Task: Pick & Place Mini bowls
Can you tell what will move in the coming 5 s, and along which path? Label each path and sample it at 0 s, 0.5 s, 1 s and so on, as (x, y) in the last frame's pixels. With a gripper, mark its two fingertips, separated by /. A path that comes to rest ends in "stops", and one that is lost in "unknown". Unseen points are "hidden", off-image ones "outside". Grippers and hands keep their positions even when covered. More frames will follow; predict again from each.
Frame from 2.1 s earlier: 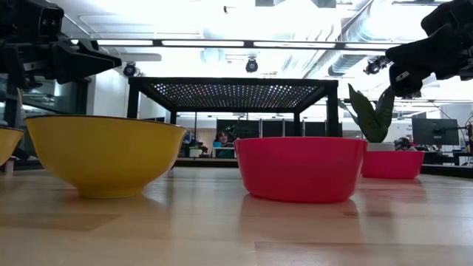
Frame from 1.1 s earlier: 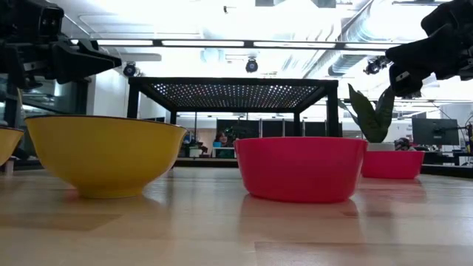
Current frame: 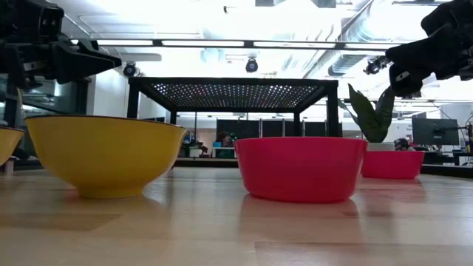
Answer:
robot's left gripper: (121, 57)/(114, 59) (121, 57)/(114, 60) (121, 56)/(114, 61) (121, 50)/(114, 49) (119, 15)/(111, 8) (119, 14)/(112, 4) (119, 14)/(112, 5) (121, 17)/(116, 8) (118, 0)/outside (115, 29)/(112, 27) (111, 56)/(113, 55)

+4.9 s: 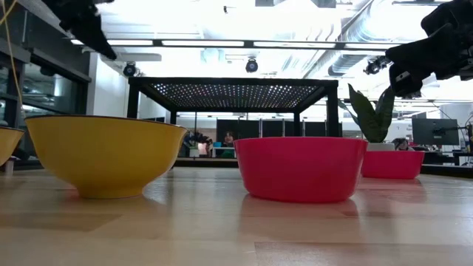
small pink bowl: hidden hidden hidden hidden hidden hidden hidden hidden hidden (106, 123) (122, 103)
robot's left gripper: (115, 51)/(115, 51) (92, 69)/(96, 69) (86, 86)/(88, 85) (87, 111)/(89, 111) (97, 123)/(101, 124) (85, 130)/(94, 132) (72, 141)/(82, 142) (75, 141)/(79, 142) (78, 140)/(79, 140) (92, 115)/(92, 115) (113, 85)/(113, 85)

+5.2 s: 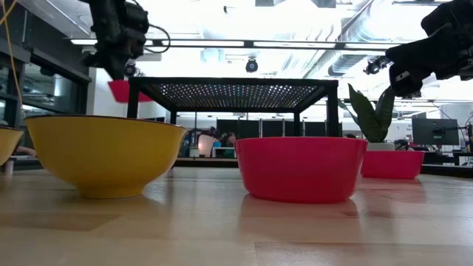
small pink bowl: (133, 90) (151, 75) (173, 66) (187, 63) (192, 61) (207, 63) (207, 65) (203, 69) stops
robot's left gripper: (121, 75)/(121, 75) (135, 65)/(135, 65) (160, 60)/(160, 60) (176, 58)/(176, 58) (181, 57)/(181, 57) (196, 58)/(196, 58) (196, 60)/(196, 60) (192, 65)/(192, 65) stops

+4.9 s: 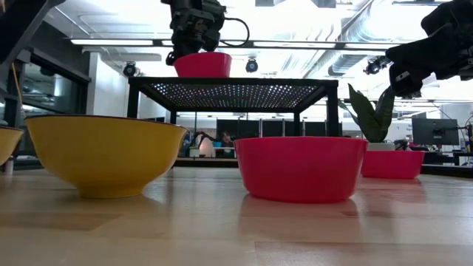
small pink bowl: (202, 67) (201, 69) (197, 72) (198, 73) (198, 74) stops
robot's left gripper: (192, 65)/(192, 65) (192, 65)/(192, 65) (192, 68)/(192, 67) (192, 68)/(192, 68) (191, 71)/(192, 66) (185, 65)/(185, 61) (180, 34)/(181, 28) (95, 24)/(93, 15) (4, 52)/outside outside outside

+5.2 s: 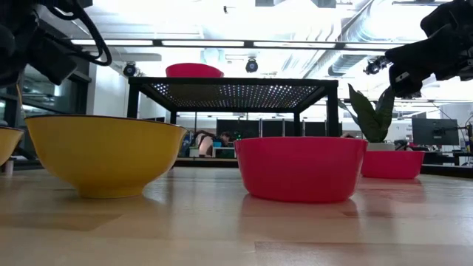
yellow bowl with dark rim: (1, 147) (1, 147) (1, 147) (2, 147) (4, 148) (12, 105) (39, 54) (77, 41) (100, 40) (115, 42) (123, 50)
robot's left gripper: outside outside outside outside outside outside (34, 46)/(34, 46) (71, 37)/(71, 37) (92, 43)/(92, 43) (103, 41)/(103, 41) (129, 41)/(129, 41)
robot's right gripper: (387, 56)/(386, 56) (387, 56)/(387, 56) (387, 56)/(387, 56) (387, 56)/(387, 56) (387, 56)/(387, 56) (387, 56)/(387, 56) (378, 59)/(378, 59) (377, 23)/(377, 23) (379, 6)/(379, 6) (341, 14)/(341, 14) (290, 10)/(290, 10)

